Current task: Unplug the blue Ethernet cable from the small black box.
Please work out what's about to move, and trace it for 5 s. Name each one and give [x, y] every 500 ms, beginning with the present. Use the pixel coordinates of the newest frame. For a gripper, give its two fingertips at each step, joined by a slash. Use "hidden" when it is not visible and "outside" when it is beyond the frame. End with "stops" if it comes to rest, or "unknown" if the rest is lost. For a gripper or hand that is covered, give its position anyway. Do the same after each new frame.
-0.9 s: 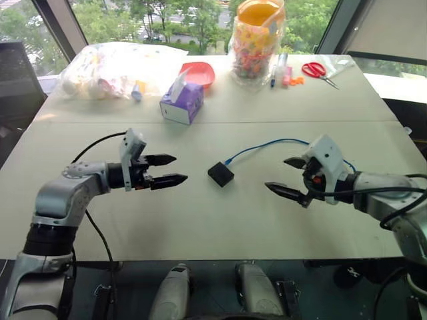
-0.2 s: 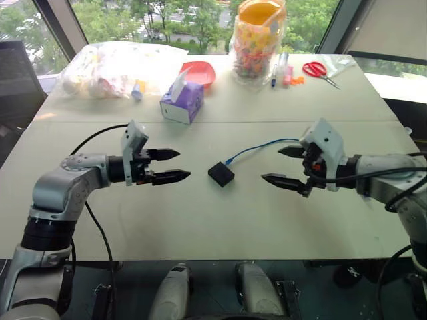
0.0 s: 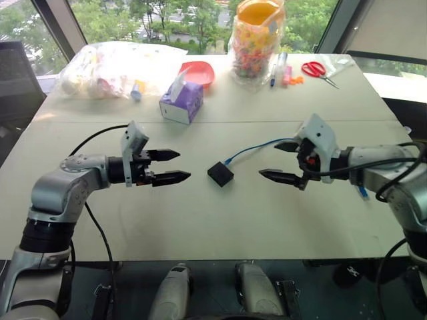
small black box: [221, 174] [221, 174] [213, 175] [198, 169] [211, 145] [203, 135] [200, 135] [193, 144] [190, 150] [193, 152] [196, 156]
blue Ethernet cable: [302, 144] [302, 144] [296, 143] [285, 147] [291, 148] [289, 145] [286, 145] [283, 151] [282, 157] [283, 159] [285, 159]
left gripper: [180, 155]/[191, 175] [179, 151]/[190, 173] [175, 151]/[187, 173] [174, 151]/[187, 173] [177, 142]/[190, 163] [196, 129]/[207, 145] [201, 135]/[207, 143] [197, 147]/[201, 152] [195, 154]/[199, 159] [197, 156]/[201, 162] [199, 161]/[202, 166]
right gripper: [274, 147]/[258, 172] [246, 136]/[238, 161] [223, 151]/[221, 169] [211, 160]/[211, 165] [223, 139]/[223, 142] [220, 125]/[220, 130] [219, 124]/[219, 129] [226, 121]/[219, 142] [223, 130]/[213, 153] [213, 143]/[206, 158] [211, 145]/[208, 157]

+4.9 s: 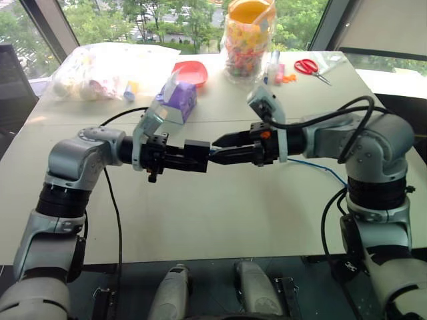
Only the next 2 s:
small black box: [196, 156] [195, 156] [190, 157] [196, 153] [206, 151]
blue Ethernet cable: [285, 159] [285, 161] [300, 160] [313, 153] [316, 148]
left gripper: [199, 161]/[202, 166] [199, 161]/[201, 166] [194, 162]/[196, 167] [200, 156]/[203, 162] [208, 153]/[213, 158]
right gripper: [211, 144]/[207, 157] [211, 148]/[208, 155] [226, 154]/[225, 158] [238, 147]/[237, 151] [248, 135]/[235, 148]

